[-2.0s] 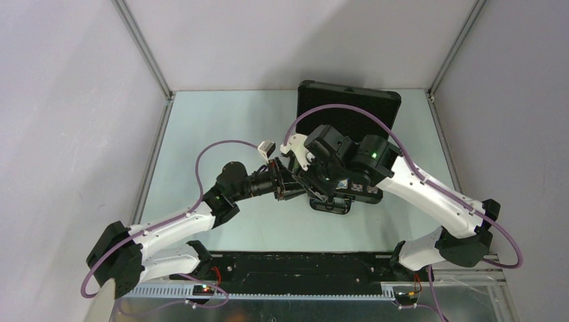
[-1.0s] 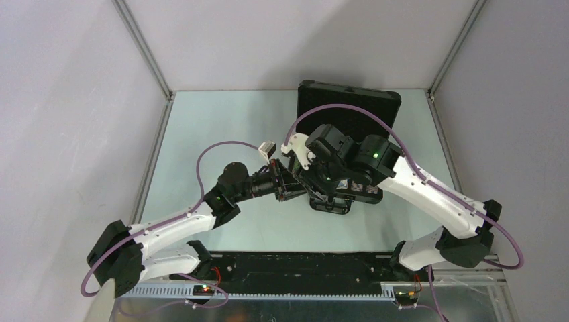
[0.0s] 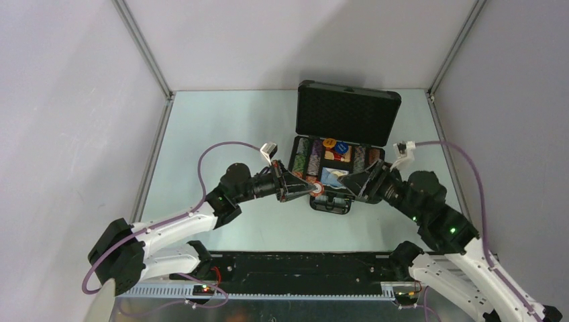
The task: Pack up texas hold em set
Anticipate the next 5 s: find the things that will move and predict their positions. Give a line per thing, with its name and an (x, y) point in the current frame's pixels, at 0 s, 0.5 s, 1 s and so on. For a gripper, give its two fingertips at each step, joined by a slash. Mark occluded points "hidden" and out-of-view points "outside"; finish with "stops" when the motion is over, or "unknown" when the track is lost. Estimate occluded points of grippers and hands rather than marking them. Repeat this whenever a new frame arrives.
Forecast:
red poker chip: (317, 189) (318, 189) (319, 188) (320, 185) (321, 183) (332, 182) (328, 177) (319, 172) (310, 167) (311, 170) (311, 172)
robot's left gripper: (315, 188)/(315, 188) (316, 190)/(317, 189) (317, 188)/(318, 187) (319, 184)/(319, 183) (320, 183)/(321, 182) (316, 183)/(319, 173) (269, 163)/(281, 157) (225, 171)/(247, 165) (206, 172)/(232, 167) stops
robot's right gripper: (338, 177)/(346, 179) (327, 179)/(330, 185) (324, 181)/(325, 186) (322, 184)/(322, 187) (320, 184)/(320, 184) (331, 186)/(331, 186) (329, 171)/(329, 171) (313, 158)/(313, 158) (310, 167)/(310, 167) (312, 172)/(312, 172) (315, 172)/(315, 172)

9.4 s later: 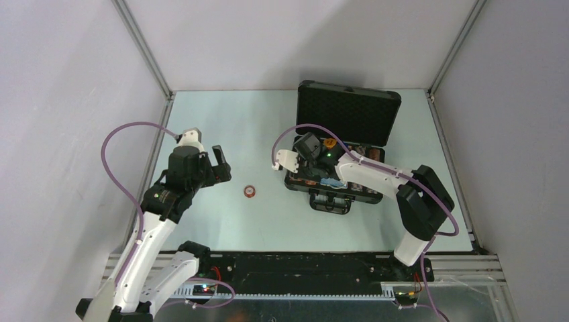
robot's right gripper: (309, 177)/(310, 171) (310, 177)/(311, 171) (312, 176)/(313, 171) (312, 175)/(313, 168) (311, 189)/(313, 175) (310, 185)/(312, 170) (309, 185)/(312, 169) stops

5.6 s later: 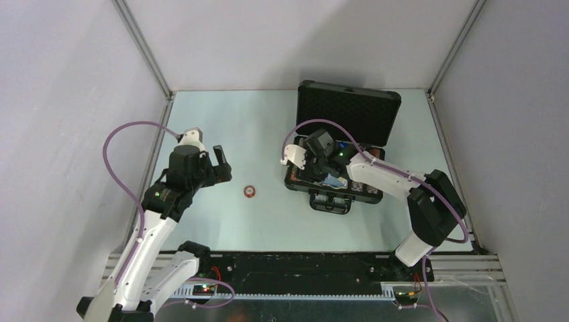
robot's left gripper: (202, 172)/(229, 167) (202, 172)/(229, 167) (202, 172)/(229, 167) (202, 172)/(229, 167) (203, 173)/(229, 167) (203, 173)/(229, 167) (203, 173)/(229, 167) (203, 173)/(229, 167) (203, 173)/(230, 167) (199, 172)/(225, 166) (183, 174)/(210, 164)
robot's right gripper: (309, 179)/(312, 165) (305, 181)/(308, 166) (309, 182)/(312, 167) (311, 178)/(315, 164) (311, 178)/(314, 164) (310, 180)/(313, 167) (312, 177)/(315, 166) (312, 178)/(316, 166) (307, 180)/(311, 165) (281, 177)/(293, 156) (266, 153)/(285, 144)

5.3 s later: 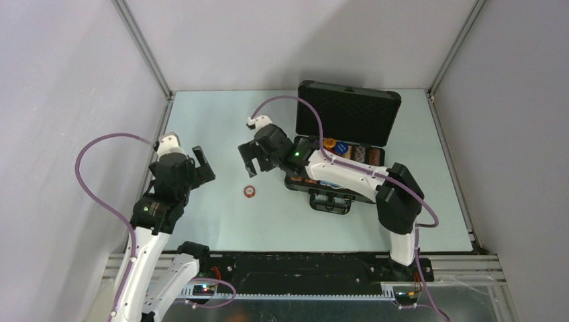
red poker chip: (250, 191) (250, 191) (250, 191) hidden hidden (250, 191) (247, 189) (240, 188) stops
robot's right gripper: (248, 165)/(271, 154) (241, 169)/(263, 161) (236, 190)/(255, 180) (245, 195)/(262, 186) (246, 195)/(258, 188) (246, 193)/(257, 187) (247, 193)/(254, 188) (248, 186)/(255, 181) (242, 186)/(256, 177) (245, 195)/(258, 187) (246, 194)/(256, 187)

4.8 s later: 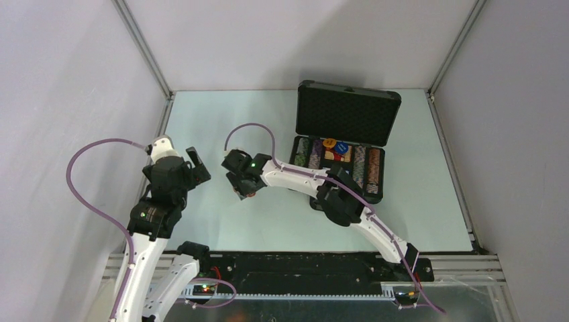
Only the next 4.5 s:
red poker chip: (250, 192) (250, 192) (253, 190) (274, 179) (309, 172) (312, 176) (315, 177) hidden hidden hidden
robot's right gripper: (245, 195)/(257, 188) (248, 193)/(255, 188) (251, 190)/(258, 186) (265, 175)/(273, 171) (306, 171)/(315, 168) (306, 175)/(320, 172) (294, 172)/(309, 167) (234, 185)/(250, 177) (233, 189)/(248, 181) (234, 190)/(245, 183)

